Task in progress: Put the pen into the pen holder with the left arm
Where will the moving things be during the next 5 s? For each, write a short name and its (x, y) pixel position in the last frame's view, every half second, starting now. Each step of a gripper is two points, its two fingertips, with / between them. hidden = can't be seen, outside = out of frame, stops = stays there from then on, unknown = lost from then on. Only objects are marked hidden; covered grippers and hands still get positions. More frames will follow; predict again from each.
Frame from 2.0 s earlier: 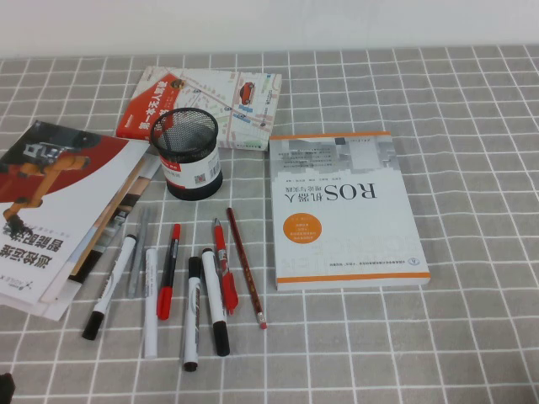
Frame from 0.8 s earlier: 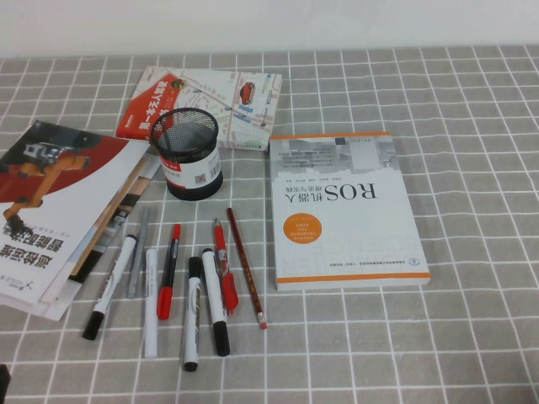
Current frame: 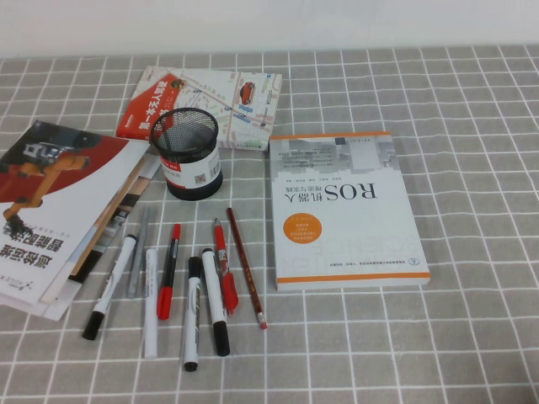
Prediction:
white marker with black cap: (109, 287) (109, 287) (109, 287) (109, 287) (109, 287) (109, 287) (109, 287) (106, 263) (97, 202) (107, 144) (147, 92)
slim gray pen: (139, 252) (139, 252) (139, 252) (139, 252) (139, 252) (139, 252) (141, 252) (149, 253) (161, 253) (168, 253) (168, 253)
black marker with red caps: (169, 273) (169, 273) (169, 273) (169, 273) (169, 273) (169, 273) (169, 273) (173, 273) (181, 273) (185, 273) (185, 273)
black robot gripper: outside outside outside (64, 229)/(130, 274) (98, 249)/(139, 271) (101, 270)/(139, 276) (100, 277)/(131, 282) (100, 259)/(123, 267) (92, 198)/(113, 210) (105, 143)/(124, 159) (147, 97)/(163, 116)

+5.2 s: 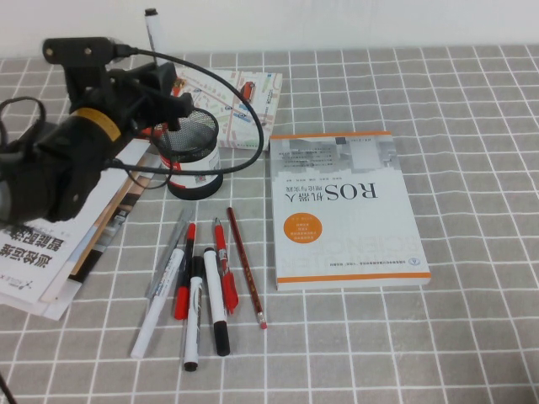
white marker with black cap: (163, 72) (174, 84) (172, 135) stops
black robot gripper: (164, 79)/(179, 98) (174, 91)/(186, 105) (176, 84)/(195, 117) (65, 111)/(93, 169) outside outside outside outside outside outside outside

